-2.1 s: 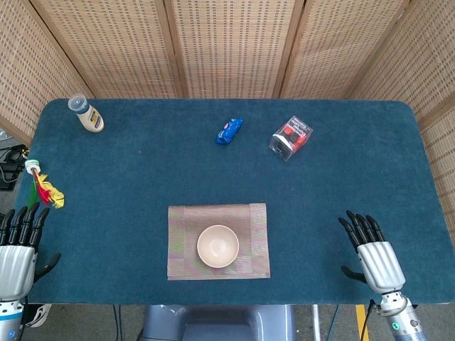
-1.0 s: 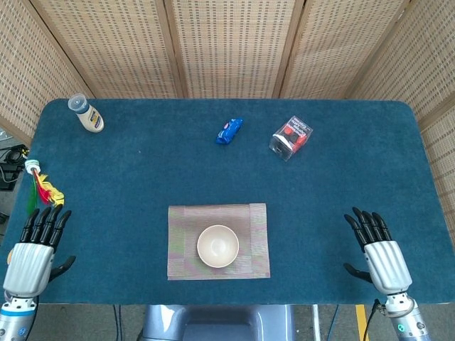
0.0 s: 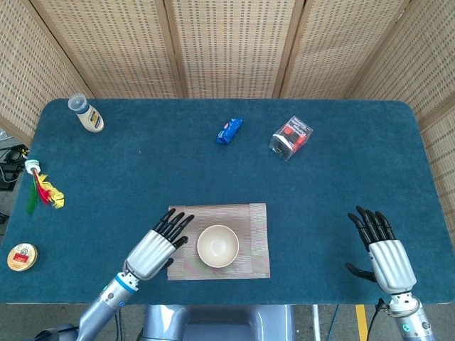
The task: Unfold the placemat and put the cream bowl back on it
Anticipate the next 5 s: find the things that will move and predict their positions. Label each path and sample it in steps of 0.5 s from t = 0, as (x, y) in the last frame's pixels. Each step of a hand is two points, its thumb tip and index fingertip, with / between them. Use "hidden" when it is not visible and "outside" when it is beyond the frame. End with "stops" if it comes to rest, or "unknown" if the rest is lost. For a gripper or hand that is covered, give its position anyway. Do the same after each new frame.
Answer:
cream bowl: (218, 247) (218, 247) (218, 247) (207, 255) (167, 232) (110, 216) (82, 216) (86, 218) stops
left robot hand: (172, 260)/(186, 239) (190, 259)/(203, 241) (203, 256)/(213, 244) (194, 250)/(203, 240) (157, 230)/(163, 222) (97, 218)/(103, 208) (69, 222)/(76, 209) (69, 227)/(78, 203) (69, 225)/(81, 191) (99, 233)/(110, 203) (150, 253)/(158, 237)

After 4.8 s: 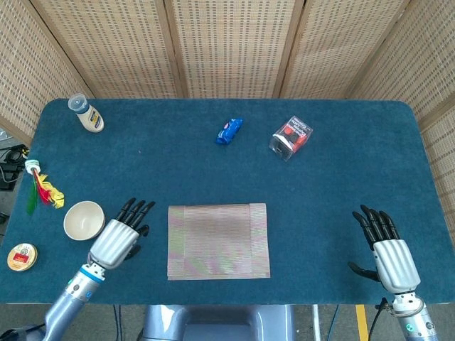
beige woven placemat: (218, 242) (218, 242) (218, 242) (218, 242) (218, 242) (219, 241) (220, 241) (219, 241) (218, 241) (217, 239) (214, 229)
left robot hand: (139, 247)/(147, 229) (166, 261)/(174, 249) (167, 268)/(175, 257) (170, 272)/(179, 261) (171, 274)/(180, 263) (176, 272)/(185, 263) (176, 271)/(186, 262) (175, 271)/(183, 262) (176, 263)/(183, 254) (170, 214)/(176, 201) (162, 158)/(166, 146)

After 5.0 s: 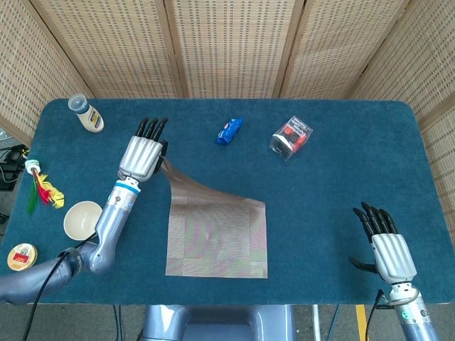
beige woven placemat: (214, 229) (218, 206) stops
left robot hand: (162, 158)/(166, 146) (154, 169)/(165, 125) (125, 200)/(132, 155) (96, 232)/(97, 188) (76, 251)/(70, 207) (73, 251)/(67, 206) (72, 251)/(66, 206) stops
right robot hand: (350, 258)/(353, 209) (350, 258)/(354, 209) (343, 263)/(343, 214) (333, 268)/(329, 220) (307, 279)/(298, 234) (281, 284)/(269, 242) (262, 286)/(250, 245) (258, 279)/(247, 242) (255, 270)/(246, 239) (254, 266)/(249, 248) (254, 263)/(252, 256)

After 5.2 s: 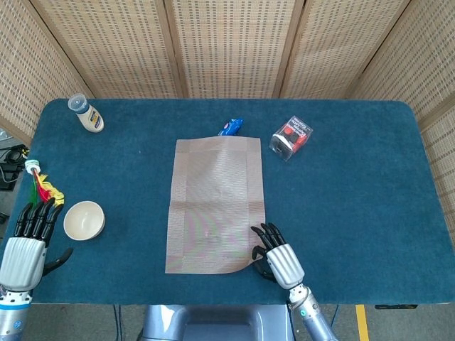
beige woven placemat: (217, 207) (219, 206) (234, 212) (259, 212) (267, 206) stops
left robot hand: (72, 249)/(63, 205) (72, 250)/(64, 205) (73, 250)/(65, 205) (73, 249)/(65, 205) (74, 249)/(67, 205) (73, 249)/(65, 204) (80, 245)/(76, 200) (101, 231)/(106, 186) (137, 210)/(148, 172) (177, 188)/(192, 162) (187, 195)/(203, 166)
right robot hand: (255, 262)/(254, 258) (262, 262)/(261, 257) (293, 255)/(292, 249) (335, 223)/(333, 219) (343, 194)/(340, 190) (345, 198)/(344, 155) (358, 222)/(370, 177) (362, 238)/(379, 191) (365, 239)/(384, 192) (368, 237)/(388, 190) (370, 236)/(394, 189)

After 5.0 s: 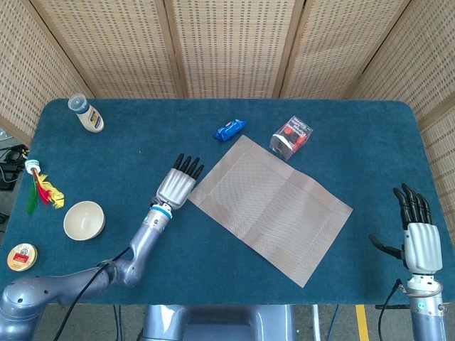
beige woven placemat: (269, 209) (269, 209) (270, 209) (271, 209) (270, 209) (262, 210) (247, 216) (242, 227) (241, 234) (241, 236) (241, 237)
left robot hand: (187, 195)/(203, 166) (192, 196)/(210, 170) (200, 193)/(214, 174) (206, 191)/(215, 179) (204, 192)/(212, 181) (195, 198)/(203, 188) (181, 219)/(188, 210) (181, 252)/(190, 244) (184, 268)/(194, 260) (185, 274)/(194, 266) (186, 278)/(209, 257)
right robot hand: (370, 236)/(394, 189) (371, 234)/(397, 188) (371, 235)/(397, 188) (370, 235)/(396, 188) (368, 236)/(395, 189) (365, 239)/(390, 190) (360, 242)/(383, 193) (358, 245)/(381, 196) (358, 246)/(382, 197) stops

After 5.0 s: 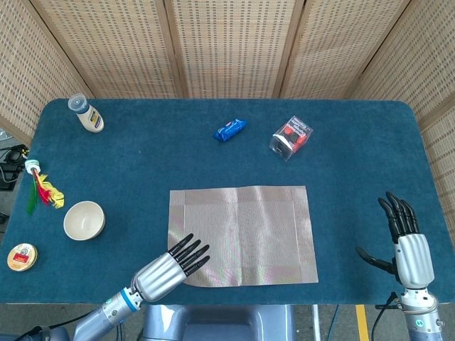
cream bowl: (84, 220) (84, 220) (84, 220) (84, 220) (84, 220) (88, 218) (102, 212) (132, 208) (206, 214) (239, 223) (238, 225)
left robot hand: (186, 278)/(209, 257) (154, 266)/(178, 244) (94, 247)/(105, 218) (64, 252)/(69, 228) (72, 247)/(75, 228) (81, 239)/(84, 230) (93, 233)/(96, 226) (121, 227)/(125, 219) (192, 224)/(200, 214) (225, 233)/(235, 222) (225, 235)/(236, 222)
right robot hand: (357, 248)/(379, 199) (351, 252)/(370, 202) (344, 258)/(360, 208) (341, 260)/(356, 211) (340, 261)/(354, 212) (340, 261)/(354, 212) (341, 261)/(356, 211) (344, 259)/(361, 210) (352, 254)/(372, 205) (359, 250)/(383, 200) (360, 249)/(384, 200)

